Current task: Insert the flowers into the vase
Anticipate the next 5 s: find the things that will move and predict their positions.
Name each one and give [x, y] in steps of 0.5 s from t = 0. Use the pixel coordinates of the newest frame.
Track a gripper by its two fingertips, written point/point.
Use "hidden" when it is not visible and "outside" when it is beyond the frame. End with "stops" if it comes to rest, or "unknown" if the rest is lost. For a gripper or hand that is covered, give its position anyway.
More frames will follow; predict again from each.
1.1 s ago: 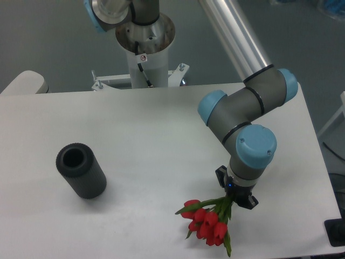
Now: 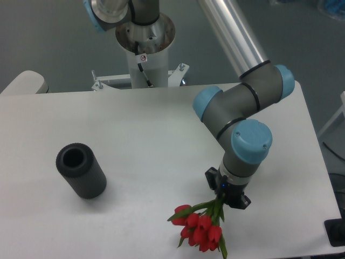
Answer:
red tulip bouquet: [202, 226] [173, 236] [134, 228] [98, 196] [75, 162] [53, 128] [35, 102] [34, 102] [42, 107] [45, 110] [46, 114]
gripper: [222, 200]/[222, 200] [187, 214]/[187, 214] [147, 213]/[147, 213] [114, 193]/[114, 193] [77, 164]/[77, 164] [58, 141]/[58, 141] [33, 124]/[33, 124] [36, 125]/[36, 125] [52, 131]/[52, 131] [51, 130]/[51, 130] [55, 138]/[55, 137]

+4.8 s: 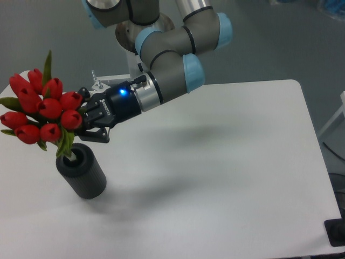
red tulip bouquet: [44, 111] [50, 121] [51, 145] [57, 161] [77, 145] [88, 146] stops
dark cylindrical vase: [81, 171] [81, 171] [87, 175] [94, 178] [103, 179] [113, 175] stops
gripper: [52, 133]/[52, 133] [59, 142]/[59, 141] [70, 159]/[64, 142] [78, 165]/[66, 135] [90, 157]/[76, 127] [111, 157]/[94, 129] [127, 158]/[109, 133] [166, 158]/[143, 136] [202, 176]/[176, 154] [224, 183]/[201, 163] [237, 196]/[218, 173]

